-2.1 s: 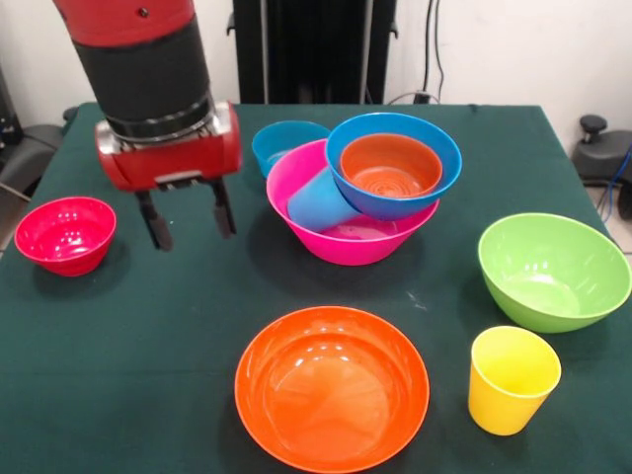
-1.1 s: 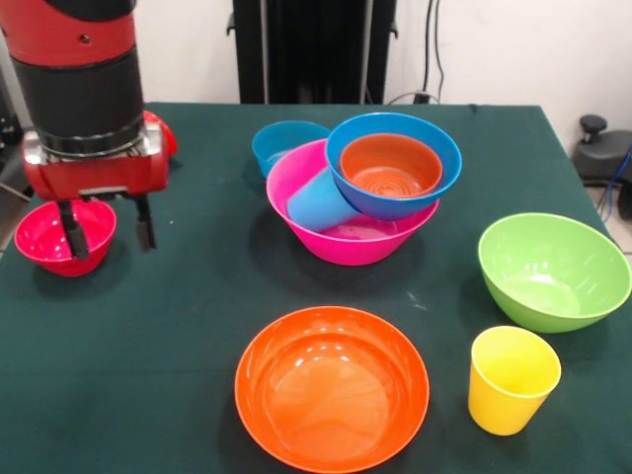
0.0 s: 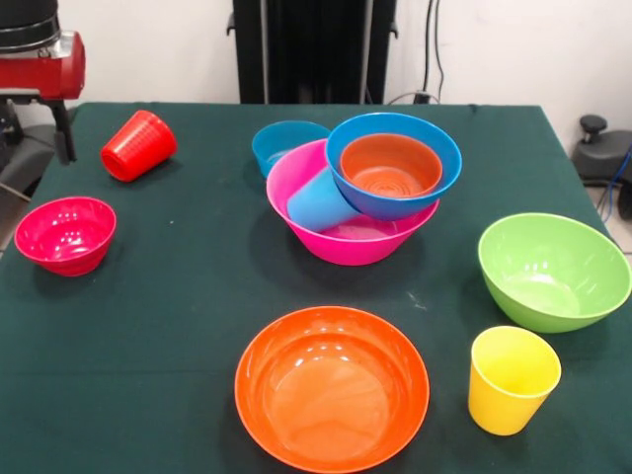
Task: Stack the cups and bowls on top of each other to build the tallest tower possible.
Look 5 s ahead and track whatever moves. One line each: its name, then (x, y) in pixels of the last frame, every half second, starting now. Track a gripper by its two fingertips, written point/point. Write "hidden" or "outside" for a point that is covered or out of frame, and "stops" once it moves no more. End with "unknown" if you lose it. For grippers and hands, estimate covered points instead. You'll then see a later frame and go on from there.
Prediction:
gripper: (62, 163)/(14, 164) (79, 176)/(36, 177) (115, 193)/(75, 197) (145, 209)/(107, 214) (166, 218)/(130, 224) (170, 218)/(135, 224) (167, 212)/(130, 217) (143, 200)/(105, 204) (136, 201)/(97, 204) (135, 201)/(96, 205) (138, 212)/(100, 216)

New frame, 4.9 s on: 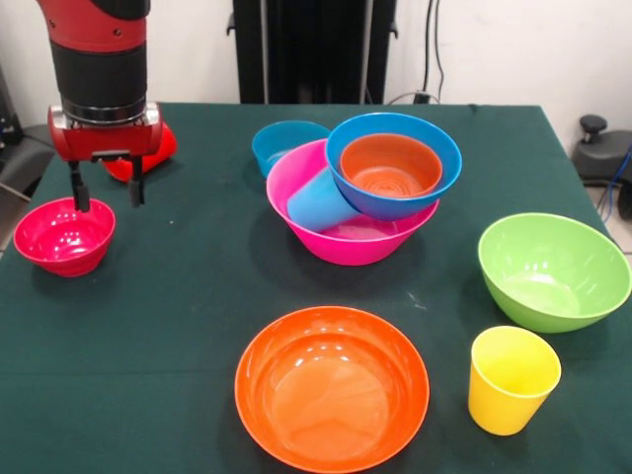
small crimson bowl: (64, 236) (64, 236) (64, 236) (65, 236) (54, 240) (40, 239) (60, 203) (138, 149) (226, 97) (246, 54) (248, 39)
gripper: (135, 207)/(96, 210) (145, 223)/(108, 227) (144, 234)/(109, 238) (144, 239)/(109, 243) (123, 255)/(107, 257) (92, 254)/(89, 254) (103, 213)/(103, 213) (181, 163)/(181, 163) (297, 118)/(297, 118) (283, 50)/(283, 50) (299, 56)/(299, 56)

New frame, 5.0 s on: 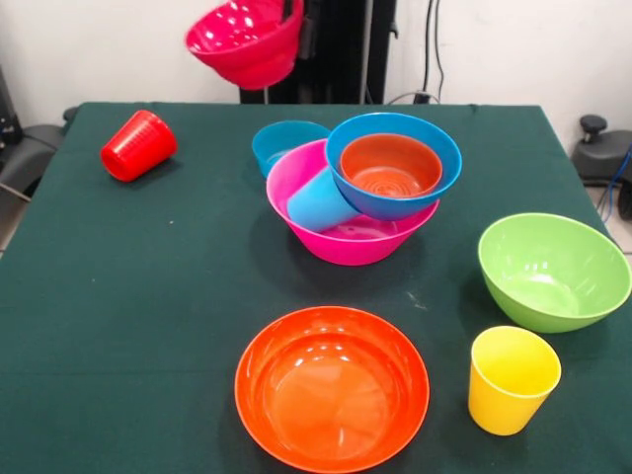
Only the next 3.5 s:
small crimson bowl: (248, 39) (316, 67) (364, 82) (361, 107) (362, 125) (385, 128) (404, 125) (397, 132)
gripper: (299, 56)/(299, 56) (363, 86)/(363, 86) (407, 101)/(407, 101) (406, 126)/(406, 126) (398, 150)/(398, 150) (427, 150)/(427, 150) (450, 144)/(450, 144) (437, 153)/(437, 153)

